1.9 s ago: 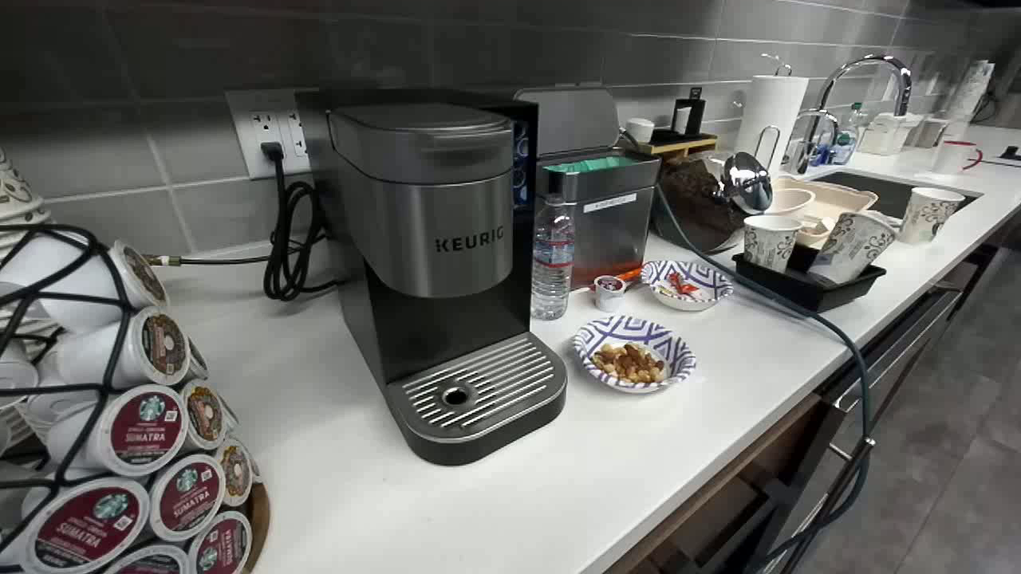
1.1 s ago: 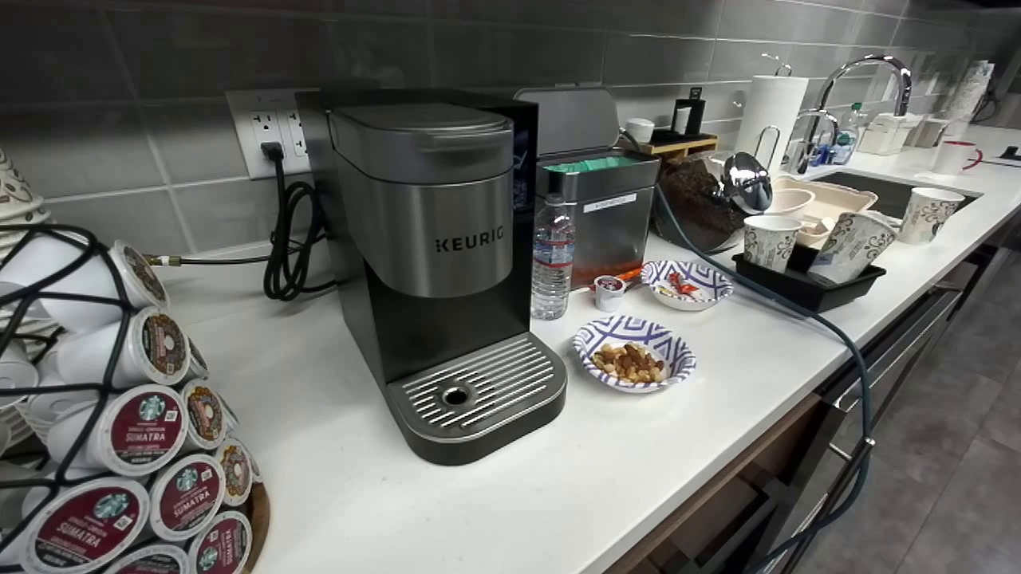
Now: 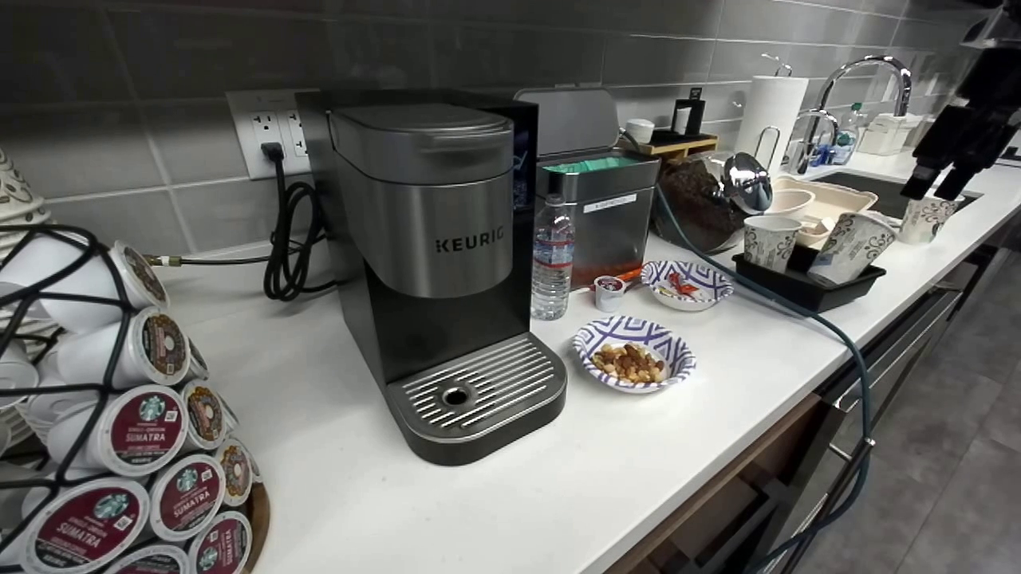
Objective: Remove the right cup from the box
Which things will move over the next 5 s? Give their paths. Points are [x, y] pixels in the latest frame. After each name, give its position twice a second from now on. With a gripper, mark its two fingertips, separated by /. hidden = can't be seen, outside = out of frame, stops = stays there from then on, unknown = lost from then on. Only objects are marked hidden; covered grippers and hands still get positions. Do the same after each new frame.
patterned paper coffee cup: [852, 247] [852, 247] [852, 247] [852, 247] [852, 247] [855, 238] [865, 198] [885, 161] [904, 173] [899, 198] [902, 240]
gripper: [943, 198]/[914, 198] [908, 192]/[895, 182] [869, 202]/[853, 194] [875, 207]/[855, 200] [869, 235]/[855, 231] [861, 231]/[859, 230] [868, 192]/[868, 191] [902, 140]/[902, 140] [930, 174]/[932, 175] [934, 185]/[936, 187] [946, 218]/[951, 221]

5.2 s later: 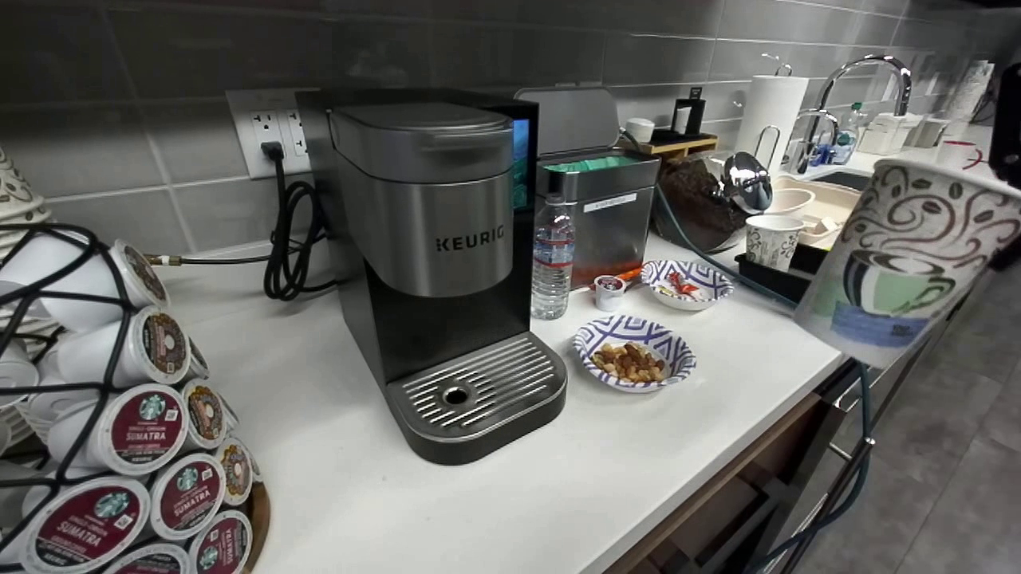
patterned paper coffee cup: [906, 260] [905, 291] [769, 406] [636, 438] [555, 455] [529, 486] [530, 494] [536, 506] stops
gripper: [974, 260]/[981, 264] [984, 292]/[990, 296] [913, 449]/[922, 455] [678, 415]/[684, 418] [611, 461]/[617, 463] [562, 480]/[567, 483] [572, 481]/[577, 483] [578, 509]/[586, 514] [546, 476]/[610, 518] [571, 399]/[691, 465] [765, 276]/[900, 318]

